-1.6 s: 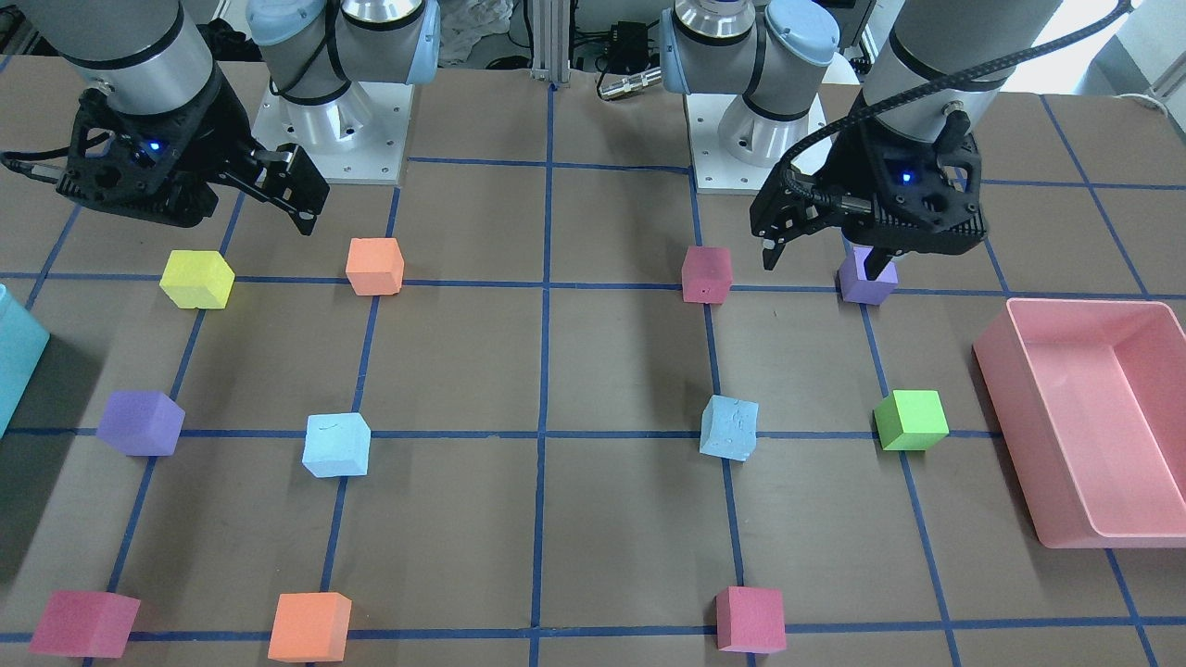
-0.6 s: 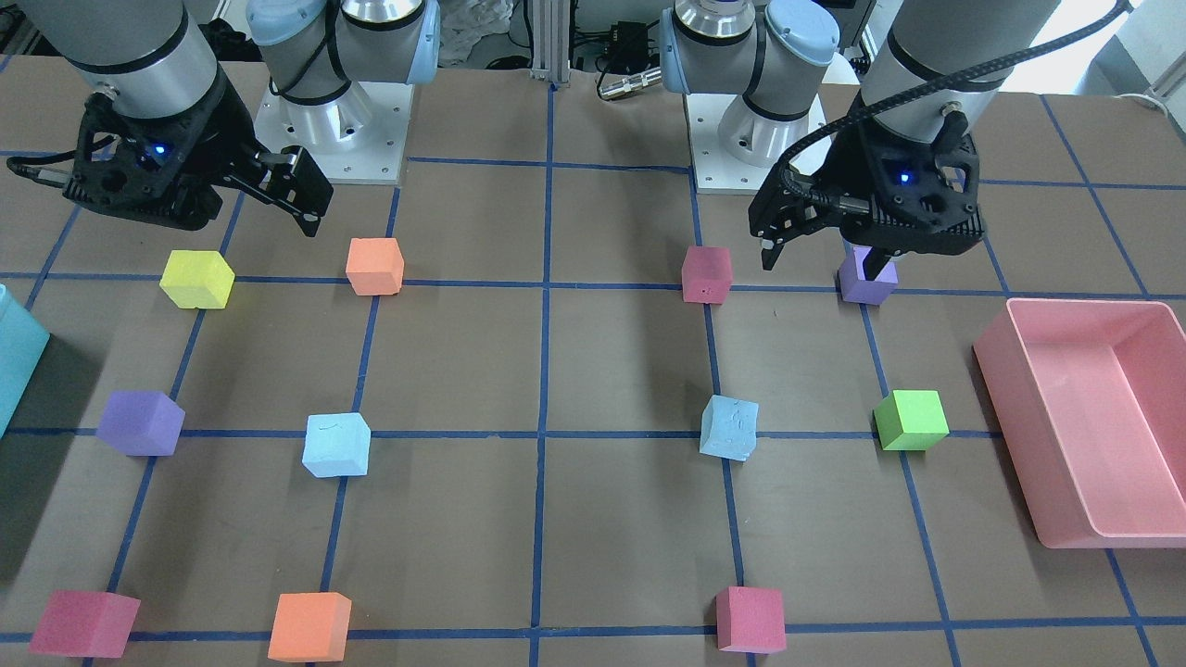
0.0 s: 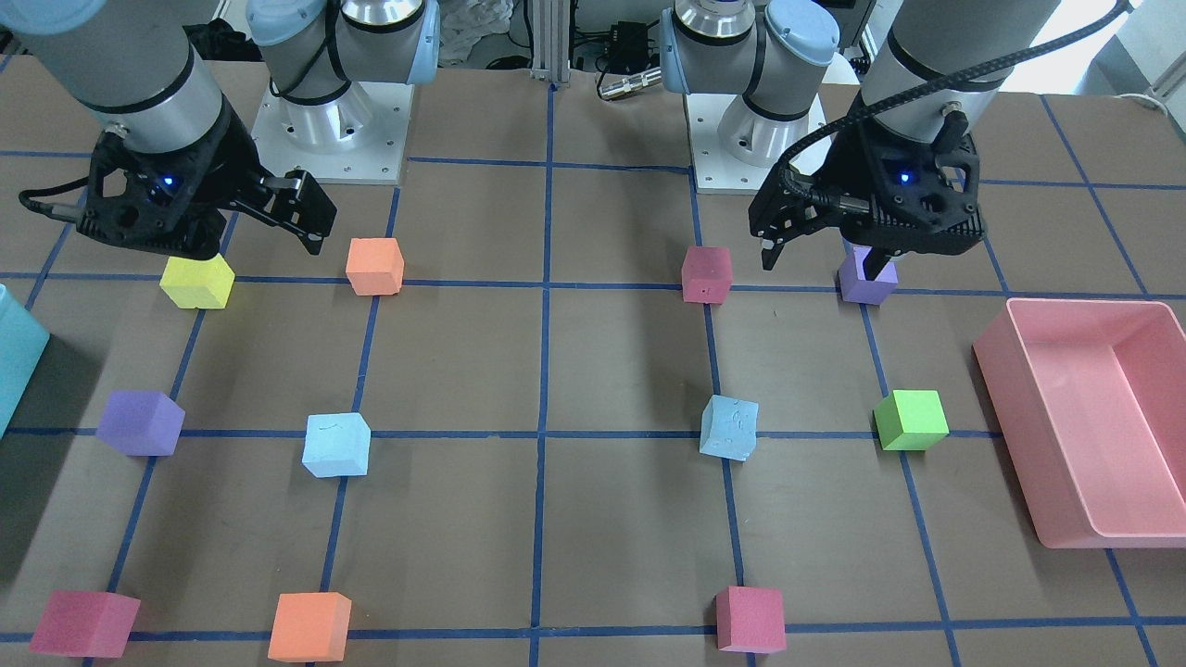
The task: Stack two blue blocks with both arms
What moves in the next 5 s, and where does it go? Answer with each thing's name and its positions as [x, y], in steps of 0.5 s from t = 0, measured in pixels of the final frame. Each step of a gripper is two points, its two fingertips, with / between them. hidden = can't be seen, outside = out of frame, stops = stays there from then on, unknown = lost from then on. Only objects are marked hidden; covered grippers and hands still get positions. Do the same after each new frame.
light blue block: [335, 445] [335, 445] [335, 446] [342, 450] [386, 471] [431, 492] [476, 508] [519, 510] [538, 511] stops
robot's left gripper: [861, 274]/[769, 265] [862, 275]/[770, 266] [862, 275]/[770, 266] [862, 275]/[770, 266] [862, 275]/[769, 266] [862, 275]/[770, 266] [863, 275]/[770, 266] [863, 275]/[771, 266] [861, 277]/[770, 268] [842, 313]/[756, 305] [796, 381]/[723, 375]
robot's right gripper: [314, 249]/[224, 235] [327, 377]/[242, 368] [348, 428]/[270, 434] [364, 434]/[292, 439] [356, 441]/[308, 444] [394, 462]/[346, 464] [509, 495]/[463, 496] [557, 503]/[514, 502] [557, 502]/[514, 501] [566, 501]/[492, 499] [478, 464]/[394, 458]

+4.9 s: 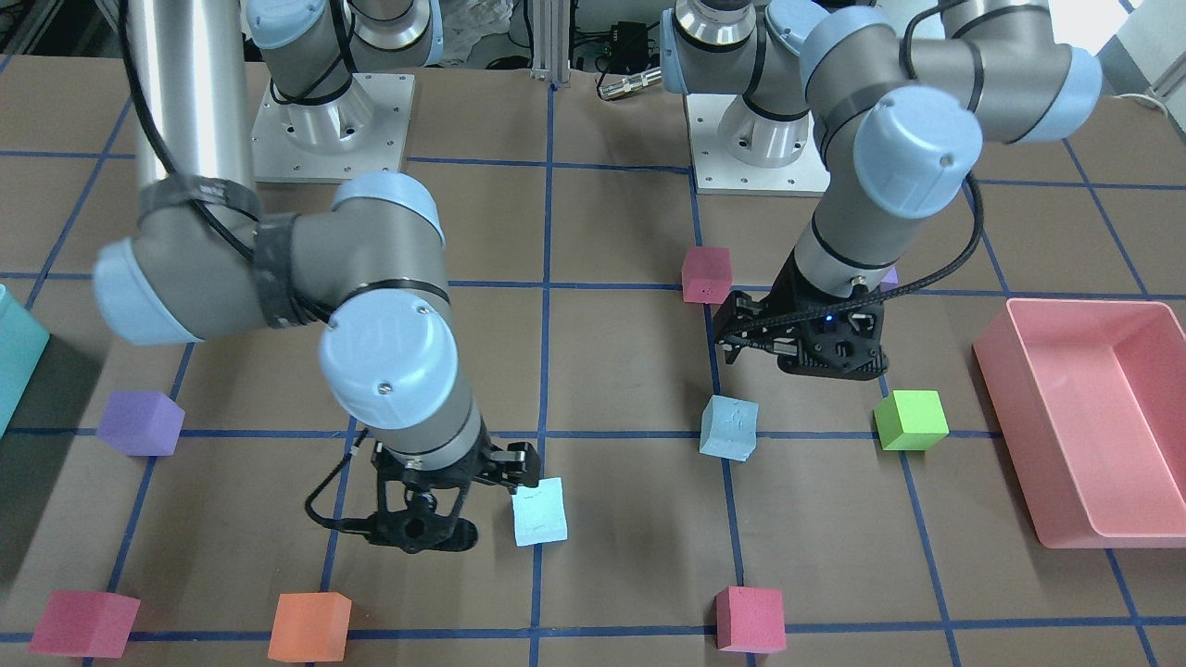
light blue block: [728, 428] [728, 428] [728, 428] [703, 437] [643, 460] [583, 482] [552, 491] [543, 492] stops
robot's left gripper: [809, 362]/[732, 356] [785, 404]/[717, 399] [773, 425]/[707, 420] [754, 439]/[715, 433] [708, 454]/[665, 452] [610, 485]/[566, 490] [566, 497]/[524, 504] [562, 492]/[521, 499] [560, 492]/[519, 500] [576, 491]/[502, 504] [604, 478]/[522, 489]
robot's right gripper: [512, 483]/[431, 478] [407, 392]/[315, 385] [358, 288]/[268, 287] [351, 263]/[265, 262] [338, 247]/[248, 244] [332, 230]/[241, 227] [330, 230]/[239, 227] [330, 230]/[239, 226] [327, 229]/[235, 224] [316, 230]/[222, 223] [315, 230]/[222, 223]

